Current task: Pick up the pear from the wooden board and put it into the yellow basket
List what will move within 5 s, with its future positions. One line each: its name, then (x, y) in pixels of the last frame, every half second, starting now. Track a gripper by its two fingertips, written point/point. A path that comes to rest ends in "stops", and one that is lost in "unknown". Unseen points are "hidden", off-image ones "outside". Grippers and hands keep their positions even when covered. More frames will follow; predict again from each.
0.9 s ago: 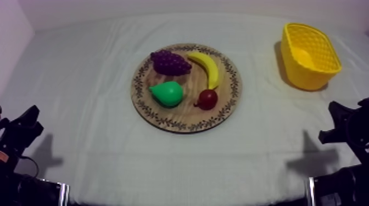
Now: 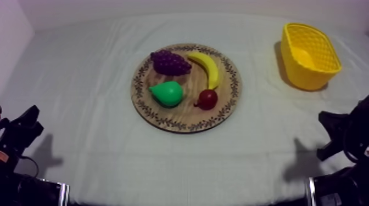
green pear: (168, 94) (168, 94) (168, 94) (168, 94) (168, 94) (168, 94) (168, 94) (168, 94) (168, 93) (170, 75) (184, 24)
right gripper: (320, 115)/(318, 155) (291, 81)/(299, 116) (262, 47)/(280, 76) (229, 21)/(253, 46) (178, 28)/(192, 54) (150, 39)/(156, 66) (154, 58)/(157, 85) (158, 76)/(157, 104) (160, 84)/(158, 108) (162, 68)/(160, 91) (174, 19)/(170, 41)

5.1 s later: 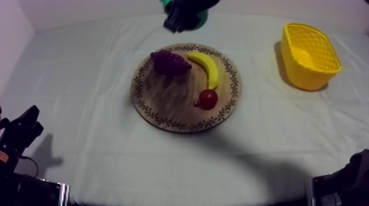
green pear: (187, 13) (252, 1) (297, 9) (311, 31) (308, 58) (311, 66) stops
right gripper: (177, 7)/(172, 29) (218, 0)/(214, 10) outside (319, 28)/(302, 33) (319, 48)/(298, 52) (325, 35)/(305, 36) (331, 21)/(324, 25) (337, 8)/(342, 14) (349, 36)/(355, 48) (339, 89)/(340, 116) (326, 109)/(320, 137)

